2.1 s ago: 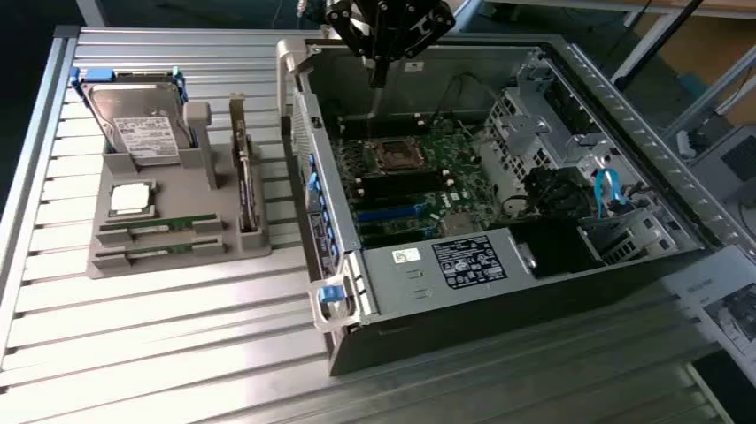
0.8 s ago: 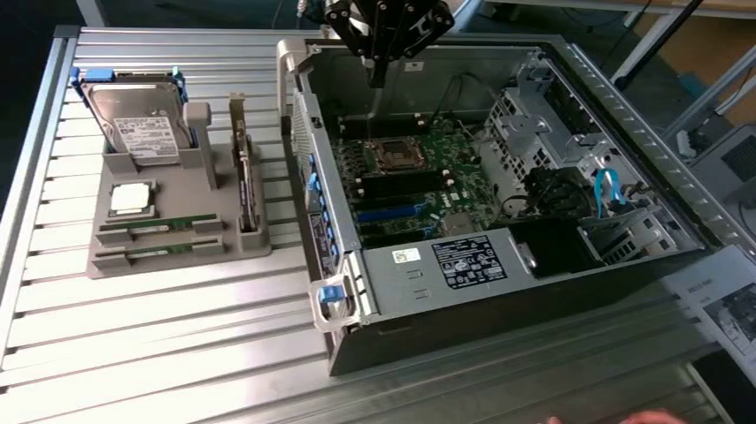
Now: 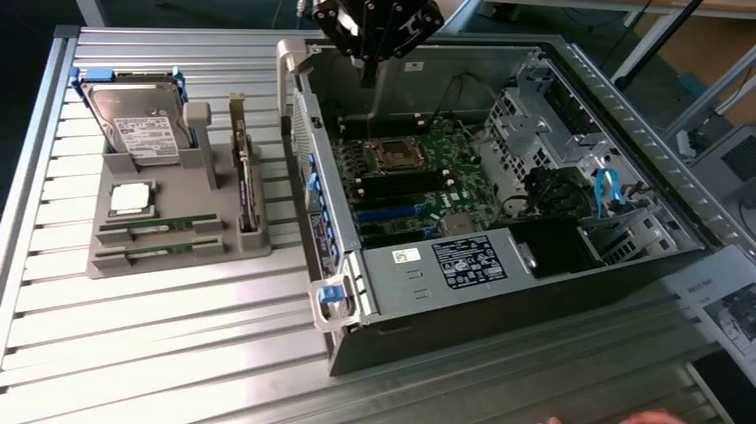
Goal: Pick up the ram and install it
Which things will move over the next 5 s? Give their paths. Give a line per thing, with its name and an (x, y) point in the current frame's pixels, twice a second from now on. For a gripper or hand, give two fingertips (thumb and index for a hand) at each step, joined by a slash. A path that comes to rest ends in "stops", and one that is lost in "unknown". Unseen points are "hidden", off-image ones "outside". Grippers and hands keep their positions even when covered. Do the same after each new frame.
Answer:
black robot gripper: (364, 87)/(371, 87) (358, 88)/(365, 88) (351, 88)/(359, 88) (347, 88)/(354, 88) (342, 88)/(349, 88) (336, 88)/(343, 88) (331, 88)/(338, 88) (326, 89)/(333, 89) (321, 89)/(328, 89) (316, 89)/(323, 89) (311, 89)/(319, 89)

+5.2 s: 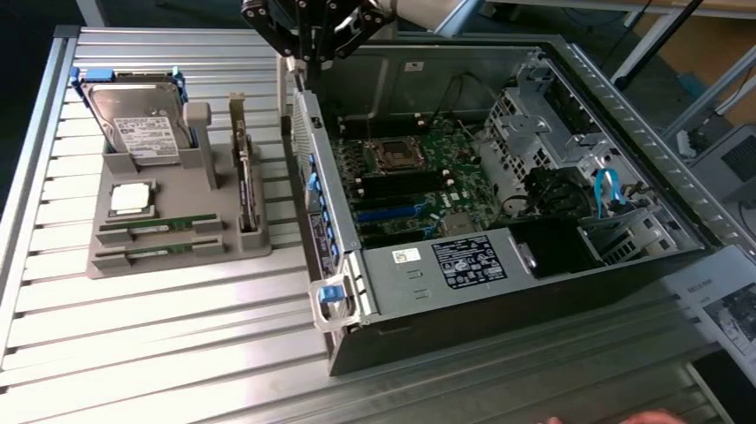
black robot gripper: (310, 90)/(317, 90) (305, 90)/(312, 90) (300, 90)/(307, 90) (298, 90)/(305, 90) (297, 90)/(304, 90) (294, 90)/(301, 90) (289, 90)/(296, 90) (283, 90)/(290, 90) (277, 91)/(284, 91) (270, 91)/(278, 91) (263, 91)/(271, 91)

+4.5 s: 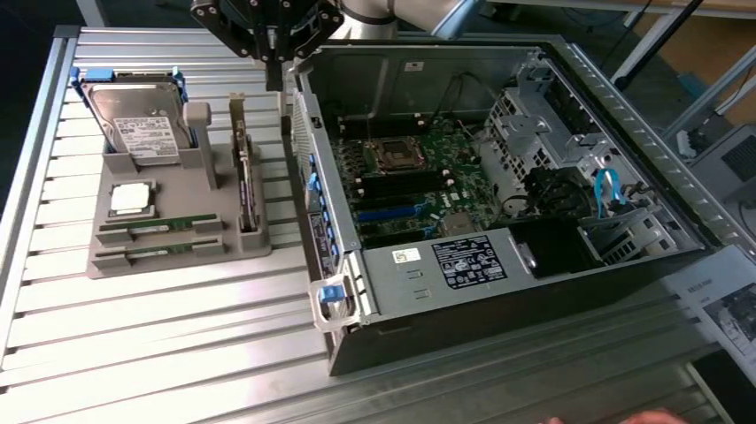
black robot gripper: (270, 91)/(278, 91) (263, 91)/(271, 91) (256, 91)/(265, 91) (250, 92)/(259, 92) (242, 92)/(251, 92) (234, 92)/(242, 92) (226, 93)/(234, 93) (218, 93)/(226, 93) (210, 93)/(218, 93) (201, 93)/(211, 93) (190, 94)/(200, 94)

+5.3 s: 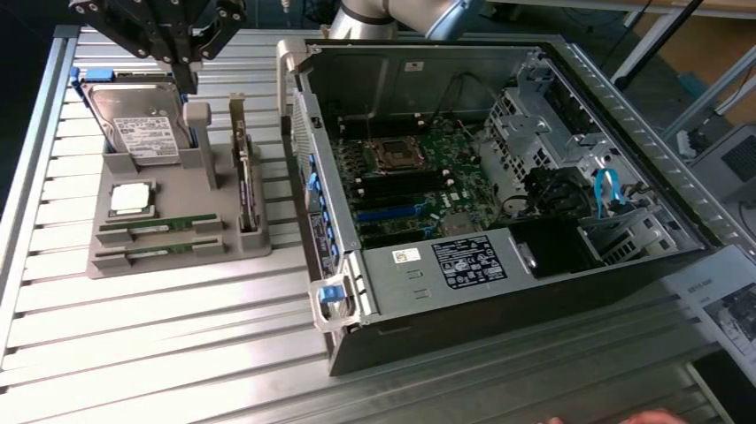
black robot gripper: (183, 94)/(193, 94) (172, 94)/(181, 94) (162, 94)/(172, 94) (153, 95)/(163, 95) (145, 95)/(155, 95) (136, 95)/(147, 95) (135, 96)/(145, 96) stops
human hand: (619, 422)/(632, 416) (619, 422)/(632, 416) (619, 422)/(631, 416) (618, 422)/(629, 416) (617, 422)/(627, 416) (617, 422)/(625, 416) (617, 422)/(624, 416) (617, 422)/(624, 416) (617, 422)/(624, 416) (613, 422)/(619, 415) (608, 422)/(614, 414)

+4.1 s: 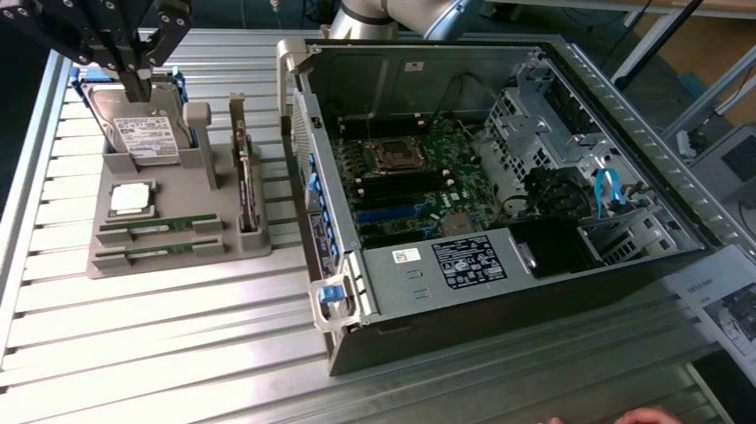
human hand: (617, 422)/(624, 416) (612, 422)/(618, 415) (607, 422)/(613, 414) (602, 422)/(608, 412) stops

